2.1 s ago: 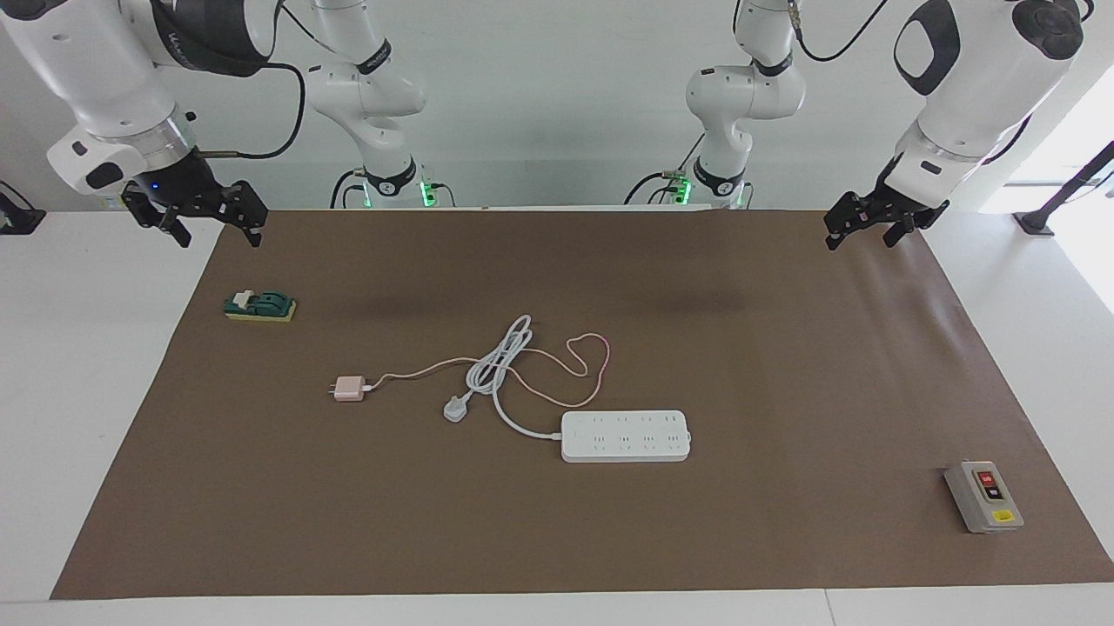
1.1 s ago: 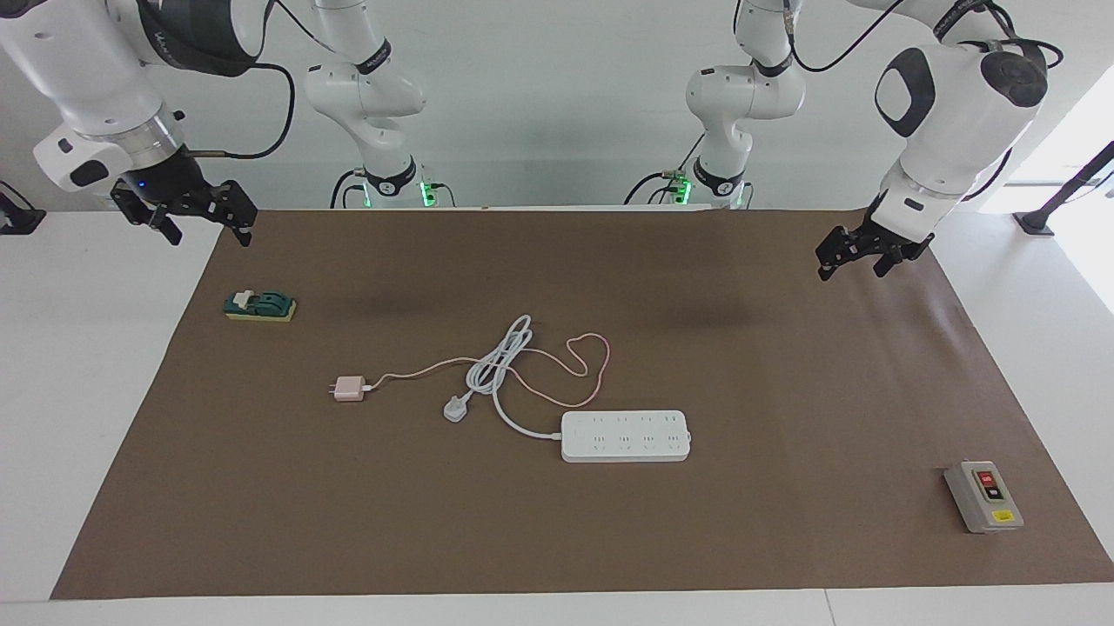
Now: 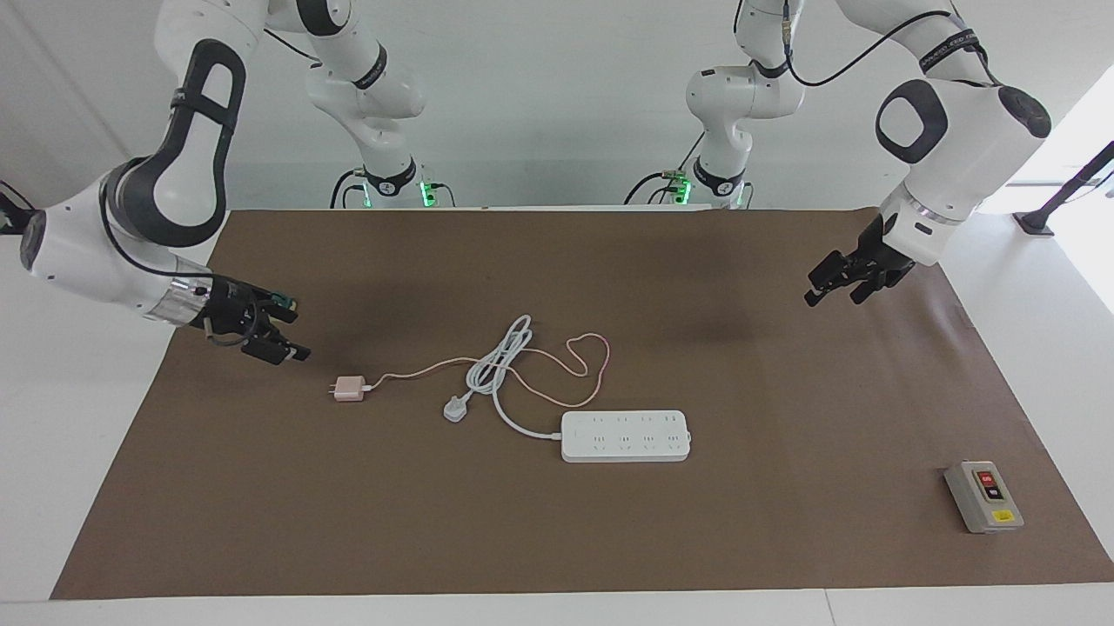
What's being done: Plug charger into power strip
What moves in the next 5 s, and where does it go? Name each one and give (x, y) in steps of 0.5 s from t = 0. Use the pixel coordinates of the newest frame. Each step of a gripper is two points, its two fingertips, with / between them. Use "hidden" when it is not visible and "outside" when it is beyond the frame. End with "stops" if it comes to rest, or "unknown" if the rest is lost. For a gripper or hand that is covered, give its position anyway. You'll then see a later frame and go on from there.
pink charger with cable: (350, 388) (350, 388) (350, 388) (350, 388) (352, 388) (360, 386) (415, 367) (492, 336) (580, 319) (621, 312) (627, 311)
robot's left gripper: (813, 300)/(855, 298) (798, 267)/(825, 284) (752, 242)/(750, 273) (684, 228)/(669, 262) (658, 256)/(652, 288) (655, 271)/(652, 305) (661, 271)/(652, 305) (653, 280)/(643, 310) stops
robot's right gripper: (295, 321)/(307, 355) (325, 353)/(327, 392) (344, 361)/(340, 402) (348, 369)/(343, 410) (354, 380)/(351, 402) (362, 381)/(360, 403) (418, 358)/(417, 383) (492, 328)/(494, 354) (583, 311)/(586, 337) (621, 303)/(623, 327) (625, 303)/(627, 327)

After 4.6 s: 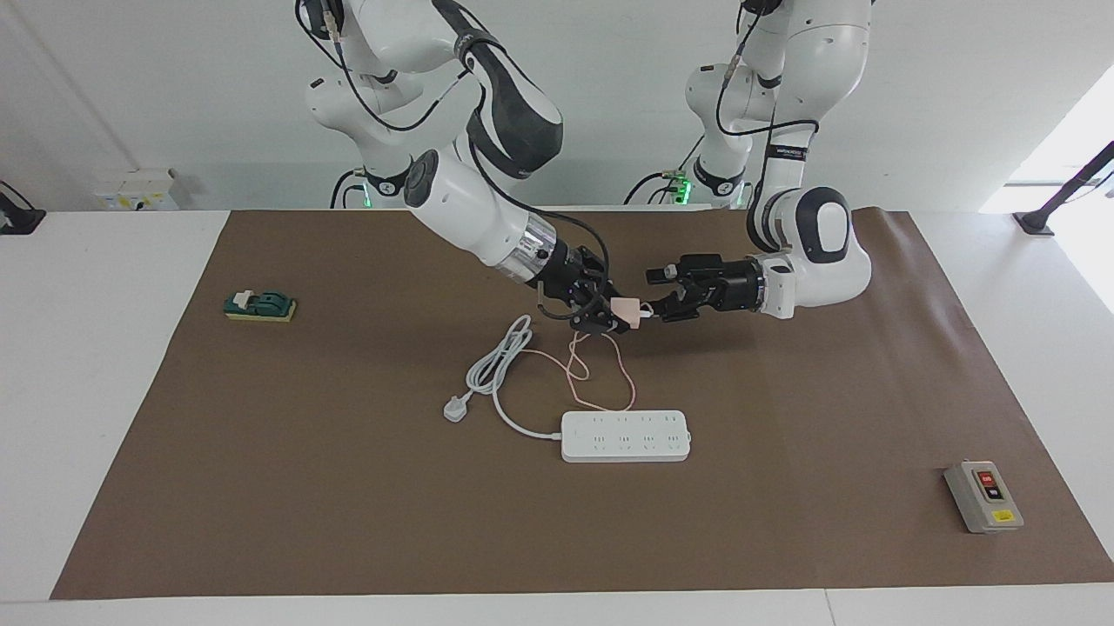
pink charger with cable: (625, 311) (627, 311) (630, 311) (632, 311) (632, 311) (632, 311) (633, 311) (633, 311) (650, 318) (689, 328) (749, 321)
robot's left gripper: (651, 279)/(640, 309) (653, 279)/(642, 310) (660, 289)/(648, 319) (657, 293)/(646, 323) (652, 291)/(641, 321) (649, 290)/(638, 320) (642, 294)/(634, 318) (635, 306)/(632, 316) (637, 306)/(634, 317) (689, 325)/(689, 334) (747, 317)/(756, 320)
robot's right gripper: (621, 304)/(624, 328) (625, 303)/(627, 327) (629, 302)/(631, 327) (629, 303)/(631, 328) (629, 303)/(631, 328) (629, 303)/(631, 328) (629, 303)/(631, 328) (630, 302)/(632, 327) (626, 289)/(628, 335) (622, 291)/(624, 337) (579, 295)/(576, 345)

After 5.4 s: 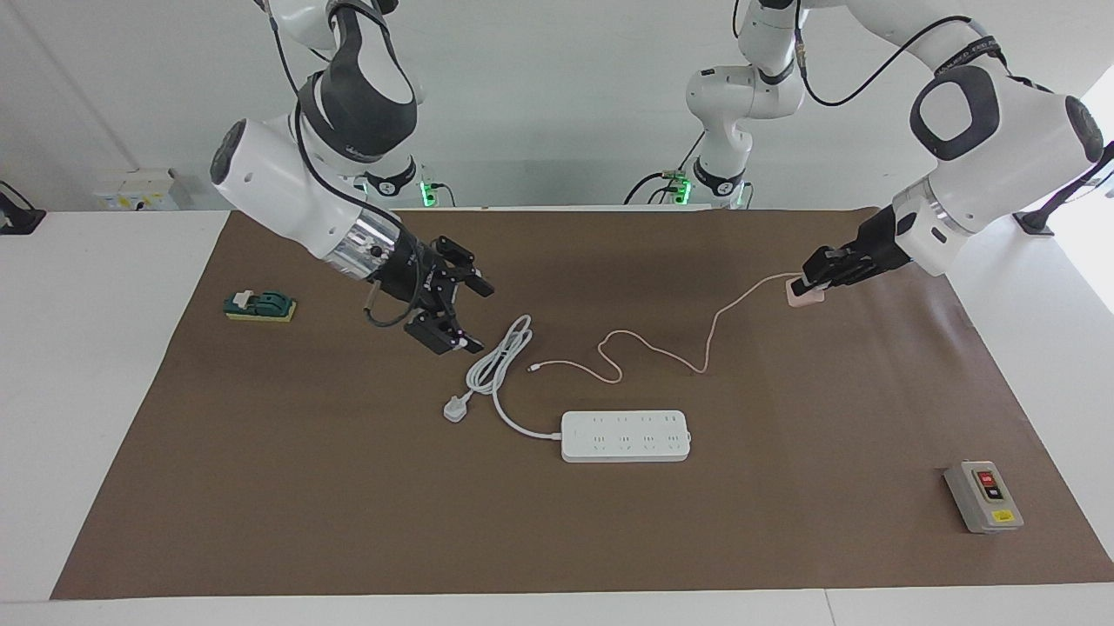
pink charger with cable: (804, 292) (815, 284) (800, 296) (766, 322) (723, 368) (698, 399) (681, 407) (674, 407) stops
robot's left gripper: (797, 289)/(810, 290) (810, 281)/(826, 280) (798, 296)/(809, 288) (767, 328)/(769, 313) (726, 379)/(724, 363) (704, 407)/(701, 390) (685, 414)/(681, 398) (679, 414)/(675, 397) (689, 414)/(684, 398) (683, 417)/(679, 401) (679, 417)/(675, 400)
robot's right gripper: (489, 295)/(480, 346) (395, 286)/(403, 328) (307, 291)/(342, 314) (214, 286)/(272, 291) (198, 234)/(261, 234) (187, 230)/(252, 231) (184, 229)/(249, 230) (194, 230)/(258, 229) stops

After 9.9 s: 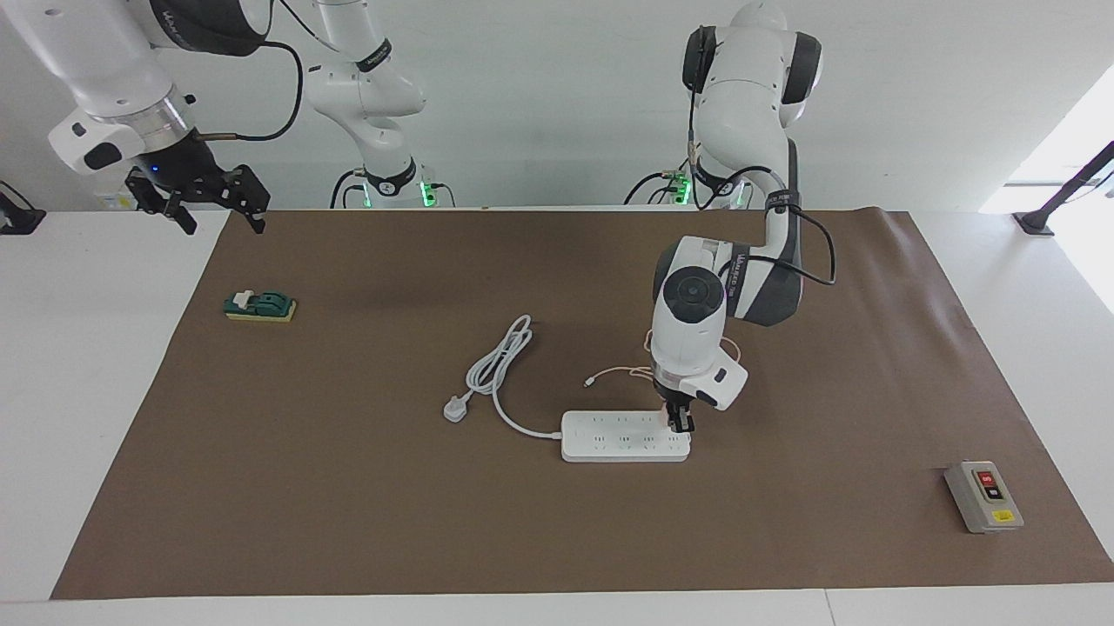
robot's left gripper: (676, 422)/(672, 406) (678, 426)/(676, 410) (678, 426)/(676, 410) (682, 439)/(676, 395) (682, 443)/(675, 397) (680, 446)/(673, 400) (675, 435)/(669, 390) (674, 435)/(668, 390) (675, 435)/(669, 390) (683, 433)/(677, 388) (703, 421)/(697, 374)

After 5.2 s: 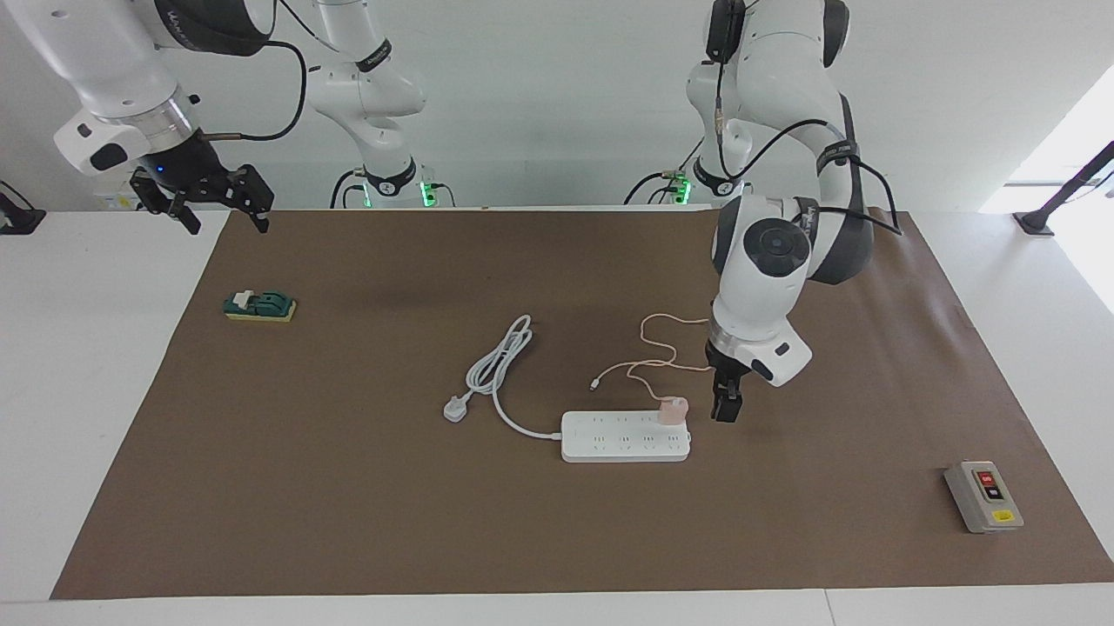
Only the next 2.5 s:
robot's left gripper: (719, 414)/(715, 367) (802, 363)/(821, 321) (875, 307)/(918, 283) (894, 225)/(948, 218) (871, 222)/(927, 218) (851, 227)/(910, 227)

